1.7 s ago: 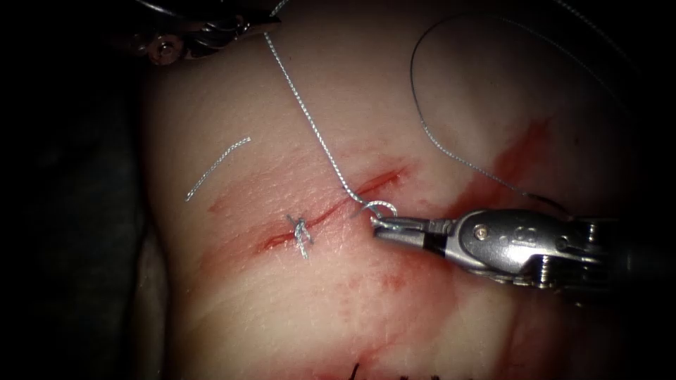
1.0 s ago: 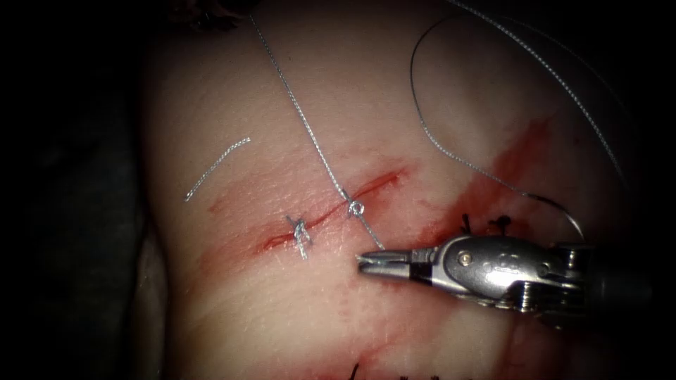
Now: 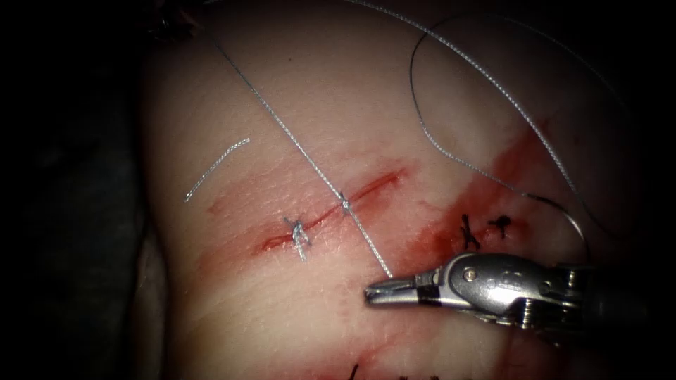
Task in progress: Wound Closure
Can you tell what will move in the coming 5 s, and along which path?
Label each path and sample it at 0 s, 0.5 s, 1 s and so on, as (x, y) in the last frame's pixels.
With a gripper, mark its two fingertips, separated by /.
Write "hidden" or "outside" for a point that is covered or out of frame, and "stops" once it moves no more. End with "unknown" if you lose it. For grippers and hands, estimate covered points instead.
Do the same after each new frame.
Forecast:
pale blue suture thread: (410, 120) (408, 121) (409, 122) (410, 124) (397, 133) (390, 141) (393, 141) (399, 139) (399, 141) (395, 135) (414, 137)
left gripper: (203, 24)/(199, 30) (202, 26)/(198, 31) (202, 26)/(198, 32) (200, 26)/(196, 32) (232, 14)/(230, 20) (309, 2)/(310, 9) (378, 0)/(380, 0) (398, 2)/(399, 9) (352, 73)/(353, 81) (280, 98)/(281, 106) (286, 142)/(286, 149)
right gripper: (365, 289)/(367, 300) (363, 291)/(364, 302) (366, 293)/(367, 303) (369, 298)/(370, 308) (371, 303)/(375, 344) (384, 262)/(386, 293) (313, 205)/(311, 214) (252, 148)/(249, 155) (297, 76)/(293, 83) (306, 70)/(301, 77) (304, 82)/(299, 90)

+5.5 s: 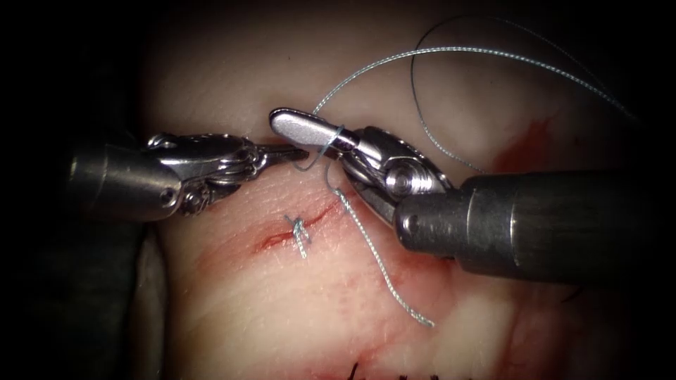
pale blue suture thread: (418, 139) (421, 144) (428, 149) (431, 152) (432, 154) (433, 156) (433, 156) (429, 156) (414, 154) (403, 163) (395, 173)
left gripper: (307, 151)/(307, 157) (334, 153)/(334, 161) (357, 156)/(357, 163) (368, 160)/(368, 167) (371, 162)/(370, 170) (374, 165)/(373, 172) (375, 166)/(374, 173) (370, 167)/(369, 174) (319, 215)/(317, 223) (294, 305)/(290, 312) (301, 379)/(296, 379)
right gripper: (272, 112)/(269, 120) (302, 202)/(303, 212) (343, 232)/(346, 239) (358, 257)/(363, 264) (361, 263)/(367, 271) (365, 269)/(371, 277) (365, 270)/(372, 279) (362, 267)/(367, 275) (357, 201)/(360, 209) (351, 155)/(353, 164) (337, 139)/(339, 147)

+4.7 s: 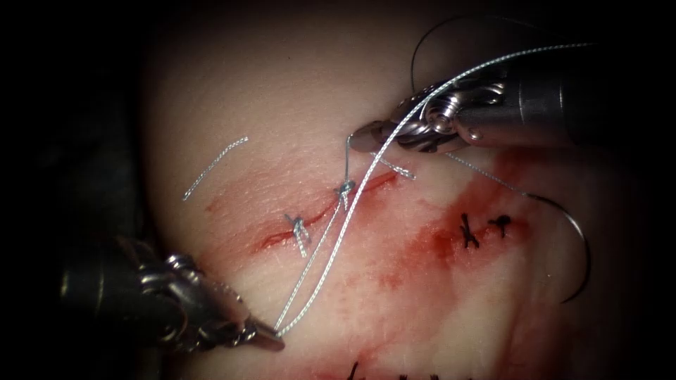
pale blue suture thread: (399, 167) (394, 177) (394, 184) (399, 184) (399, 184) (416, 185) (415, 173) (384, 139) (379, 133) (388, 125) (394, 117)
left gripper: (284, 341)/(280, 348) (320, 379)/(314, 379) (358, 379)/(352, 379) (362, 379)/(356, 379) (358, 379)/(352, 379) (357, 379)/(351, 379) (351, 320)/(346, 322) (335, 170)/(334, 178) (318, 107)/(319, 115) (323, 130)/(324, 137) (313, 183)/(313, 190)
right gripper: (349, 137)/(351, 146) (337, 145)/(340, 152) (340, 155)/(344, 162) (349, 153)/(352, 161) (351, 140)/(351, 152) (375, 88)/(357, 119) (384, 77)/(356, 120) (373, 126)/(346, 173) (298, 216)/(297, 226) (283, 202)/(281, 211) (320, 131)/(315, 139)

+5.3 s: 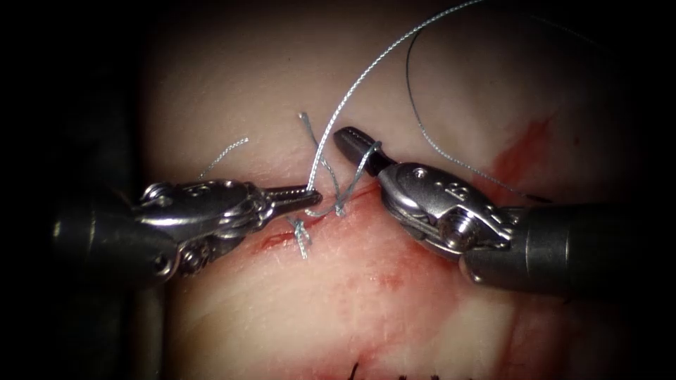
pale blue suture thread: (396, 120) (401, 112) (404, 110) (390, 112) (381, 118) (387, 123) (397, 114) (394, 110) (391, 110) (392, 111) (391, 116)
left gripper: (321, 194)/(321, 201) (332, 197)/(332, 205) (332, 191)/(332, 198) (291, 128)/(292, 134) (259, 77)/(259, 85) (254, 25)/(254, 32) (258, 29)/(254, 36) (235, 29)/(229, 36) (224, 29)/(218, 36) (227, 29)/(221, 37) (248, 22)/(244, 29)
right gripper: (340, 129)/(335, 136) (342, 122)/(294, 154) (299, 121)/(294, 130) (340, 151)/(334, 160) (365, 233)/(361, 243) (355, 288)/(352, 299) (383, 285)/(380, 294) (386, 284)/(383, 293) (387, 286)/(383, 295) (390, 288)/(387, 298) (399, 281)/(393, 303)

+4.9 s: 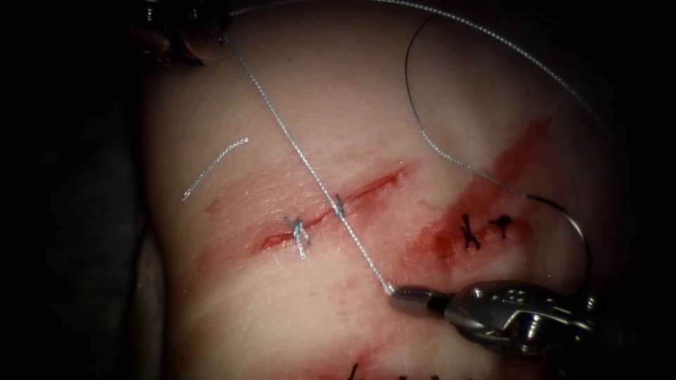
pale blue suture thread: (393, 112) (384, 128) (383, 125) (387, 127) (387, 127) (387, 127) (388, 126) (393, 125) (397, 124) (400, 122) (402, 121)
left gripper: (229, 30)/(223, 37) (308, 0)/(310, 4) (326, 0)/(328, 0) (333, 0)/(335, 0) (337, 0)/(339, 0) (341, 0)/(343, 0) (341, 0)/(343, 0) (337, 0)/(339, 0) (338, 4)/(344, 23) (342, 10)/(354, 62) (345, 16)/(365, 101)
right gripper: (393, 290)/(390, 300) (413, 226)/(397, 284) (397, 128)/(368, 174) (357, 141)/(328, 183) (344, 142)/(313, 185) (322, 142)/(292, 185) (304, 144)/(280, 178) (309, 150)/(300, 166) (349, 157)/(341, 172) (411, 164)/(396, 193) (473, 172)/(450, 213)

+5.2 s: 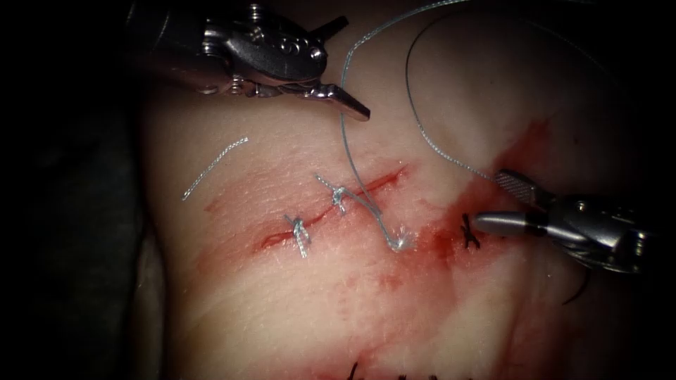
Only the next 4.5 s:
pale blue suture thread: (404, 120) (414, 126) (425, 131) (434, 136) (438, 139) (442, 142) (437, 132) (427, 113) (421, 102) (423, 103)
left gripper: (346, 19)/(369, 116) (366, 113)/(376, 185) (385, 207)/(384, 254) (400, 277)/(390, 304) (401, 256)/(393, 276) (402, 234)/(395, 248) (393, 204)/(387, 215) (376, 169)/(373, 180) (369, 148)/(367, 158) (371, 150)/(369, 159)
right gripper: (497, 175)/(472, 221) (491, 188)/(466, 236) (485, 200)/(459, 251) (479, 211)/(453, 263) (475, 213)/(450, 264) (471, 215)/(446, 266) (439, 211)/(411, 259) (389, 202)/(354, 246) (354, 183)/(315, 223) (357, 170)/(318, 209)

